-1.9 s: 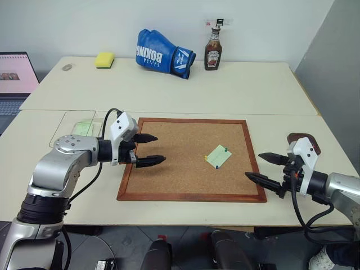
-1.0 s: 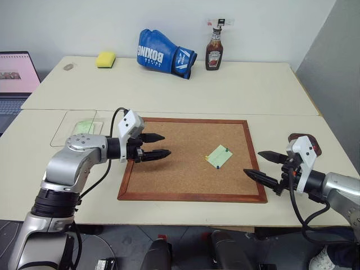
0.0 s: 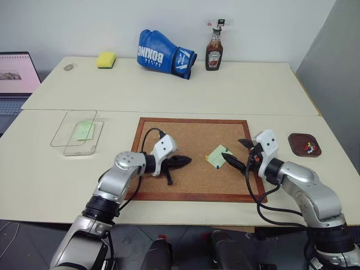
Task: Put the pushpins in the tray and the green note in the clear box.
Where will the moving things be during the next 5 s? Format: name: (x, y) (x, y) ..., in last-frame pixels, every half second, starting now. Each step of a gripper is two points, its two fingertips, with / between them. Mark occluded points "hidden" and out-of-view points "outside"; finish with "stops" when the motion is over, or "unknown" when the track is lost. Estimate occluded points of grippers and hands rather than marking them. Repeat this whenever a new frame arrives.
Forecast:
right gripper: (221, 153)/(238, 140) (215, 151)/(232, 140) (220, 148)/(226, 145) (222, 148)/(224, 146) (217, 143)/(219, 141) (248, 136)/(250, 135) (289, 129)/(290, 128) (306, 138)/(307, 137) (305, 140)/(307, 140) (302, 140)/(307, 139) (295, 137)/(314, 134)

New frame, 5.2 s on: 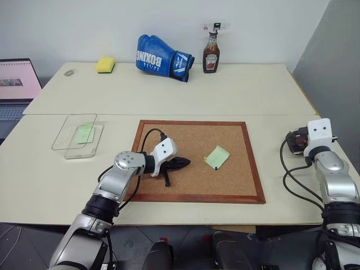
right gripper: (292, 136)/(318, 130) (288, 132)/(314, 117) (272, 123)/(295, 105) (214, 134)/(232, 122) (203, 168)/(216, 151) (206, 172)/(214, 160) (208, 165)/(210, 162) (210, 159)/(211, 157) (241, 142)/(242, 141) (288, 133)/(289, 132) (300, 141)/(301, 140)

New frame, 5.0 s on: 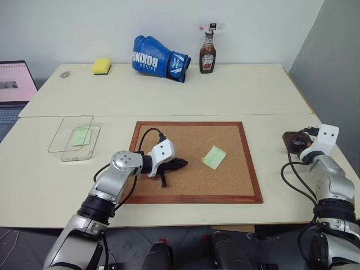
green note: (214, 157) (214, 157) (214, 157) (214, 157) (214, 157) (214, 157) (215, 155) (218, 144) (223, 132) (222, 132) (217, 140)
left gripper: (187, 162)/(188, 163) (187, 162)/(188, 163) (187, 162)/(188, 163) (187, 162)/(188, 163) (187, 162)/(188, 163) (187, 162)/(188, 163) (187, 162)/(188, 163) (188, 161)/(189, 162) (190, 152)/(192, 155) (188, 130)/(198, 136) (195, 137)/(204, 142)
right gripper: (300, 141)/(301, 140) (293, 140)/(300, 138) (283, 130)/(300, 128) (258, 126)/(280, 121) (222, 145)/(237, 137) (194, 160)/(202, 150) (197, 155)/(198, 152) (199, 141)/(200, 140) (204, 131)/(205, 129) (204, 133)/(205, 132) (199, 150)/(200, 148)

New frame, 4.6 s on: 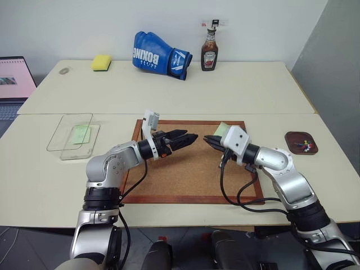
green note: (222, 133) (216, 142) (211, 147) (206, 147) (202, 148) (197, 145) (217, 141) (239, 143) (240, 143) (239, 144) (237, 143)
left gripper: (188, 130)/(199, 136) (196, 138)/(205, 143) (204, 144)/(211, 148) (210, 147)/(214, 150) (205, 147)/(206, 148) (200, 142)/(200, 143) (219, 139)/(220, 140) (243, 142)/(243, 143) (245, 142)/(246, 143) (242, 143)/(243, 144) (239, 142)/(240, 143)
right gripper: (203, 138)/(204, 136) (198, 153)/(199, 151) (193, 162)/(194, 160) (188, 164)/(189, 161) (188, 163)/(189, 161) (205, 149)/(206, 147) (264, 128)/(265, 126) (304, 134)/(306, 133) (305, 139)/(308, 138) (299, 135)/(308, 135) (295, 129)/(313, 131)

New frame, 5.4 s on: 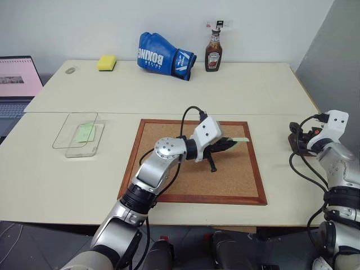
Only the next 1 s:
green note: (236, 143) (155, 110) hidden
left gripper: (237, 141)/(237, 142) (155, 107)/(156, 108) (80, 105)/(82, 105)
right gripper: (291, 124)/(317, 127) (230, 126)/(250, 112) (192, 131)/(207, 109)

